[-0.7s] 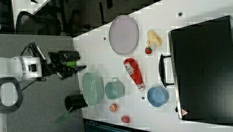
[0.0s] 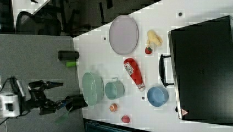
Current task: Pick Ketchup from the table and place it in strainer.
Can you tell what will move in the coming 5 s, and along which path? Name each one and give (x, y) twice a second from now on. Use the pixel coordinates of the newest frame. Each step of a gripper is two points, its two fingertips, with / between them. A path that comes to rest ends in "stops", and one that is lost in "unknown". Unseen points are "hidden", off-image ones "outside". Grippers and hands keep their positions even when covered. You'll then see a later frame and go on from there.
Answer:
red ketchup bottle: (134, 74) (134, 74) (134, 74) (134, 73) (134, 73) (134, 73) (123, 74) (100, 74) (76, 74) (78, 78) (81, 83)
black robot gripper: (72, 99)/(63, 84) (100, 87)/(93, 81) (123, 78)/(117, 78) (129, 76)/(123, 77) (136, 74)/(129, 75) (140, 74)/(132, 75) (131, 75)/(124, 76) (108, 75)/(102, 76) (85, 75)/(80, 77) (86, 80)/(82, 81) (87, 85)/(83, 85)

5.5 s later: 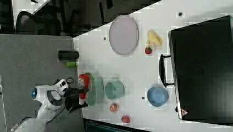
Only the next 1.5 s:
red ketchup bottle: (83, 88) (87, 88) (91, 89) (94, 89)
black robot gripper: (88, 90)/(85, 90) (85, 85)/(80, 83) (81, 81)/(74, 76) (79, 78)/(71, 71)

